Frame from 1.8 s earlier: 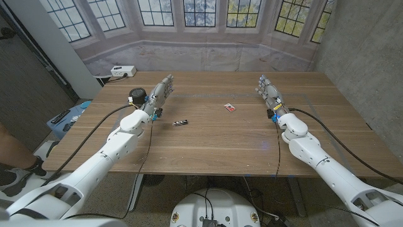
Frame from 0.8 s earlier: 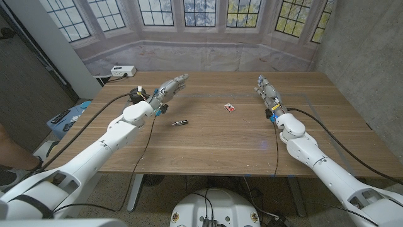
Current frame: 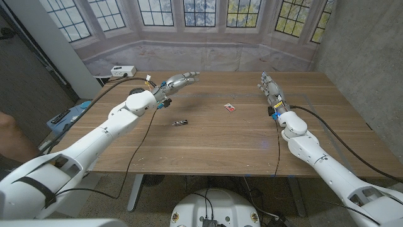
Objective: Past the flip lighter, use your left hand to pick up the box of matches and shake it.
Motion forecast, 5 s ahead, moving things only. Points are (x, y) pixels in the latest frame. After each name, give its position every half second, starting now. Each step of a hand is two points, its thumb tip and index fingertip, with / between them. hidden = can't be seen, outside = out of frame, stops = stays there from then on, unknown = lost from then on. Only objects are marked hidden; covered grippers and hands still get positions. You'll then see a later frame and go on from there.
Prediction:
left robot hand: (196, 81)/(200, 73) (202, 83)/(205, 74) (205, 85)/(209, 75) (206, 87)/(211, 77) (207, 89)/(214, 77) (210, 93)/(220, 80) (211, 95)/(225, 82) (213, 95)/(228, 84) (215, 96)/(230, 86) (218, 100)/(232, 90) (219, 102)/(232, 94)
right robot hand: (258, 85)/(263, 73) (259, 85)/(265, 72) (260, 84)/(266, 72) (259, 84)/(266, 72) (261, 85)/(268, 73) (263, 86)/(270, 74) (265, 87)/(272, 74) (266, 88)/(273, 75) (267, 89)/(275, 76) (269, 89)/(277, 77) (271, 90)/(278, 77)

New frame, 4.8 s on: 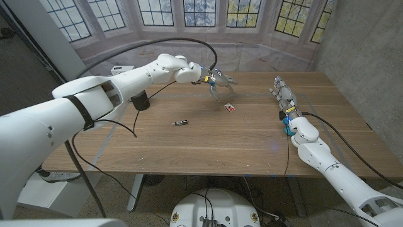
left robot hand: (219, 102)/(232, 92) (219, 103)/(233, 95) (220, 104)/(233, 97) (222, 106)/(233, 98) (223, 108)/(234, 99) (224, 109)/(233, 102) (224, 110)/(232, 103) stops
right robot hand: (270, 90)/(278, 77) (271, 90)/(279, 77) (271, 91)/(279, 77) (272, 92)/(280, 79) (273, 93)/(281, 80) (273, 94)/(281, 81) stops

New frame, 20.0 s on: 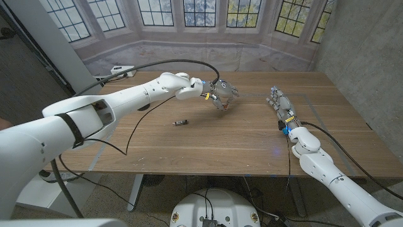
red and white matchbox: (224, 105) (221, 104) (219, 103) (215, 102) (213, 100) (213, 101) (213, 102) (214, 102) (212, 101) (209, 98) (207, 93)
left robot hand: (224, 110)/(227, 103) (221, 109)/(224, 102) (218, 108)/(220, 102) (215, 107)/(217, 100) (213, 105)/(215, 99) (213, 106)/(215, 100) (212, 106)/(215, 100) (213, 107)/(216, 100) (211, 105)/(214, 99) (208, 102)/(211, 96) (206, 97)/(209, 91)
right robot hand: (267, 99)/(274, 87) (265, 98)/(271, 86) (263, 98)/(269, 86) (261, 98)/(268, 86) (259, 98)/(266, 86) (259, 100)/(266, 88) stops

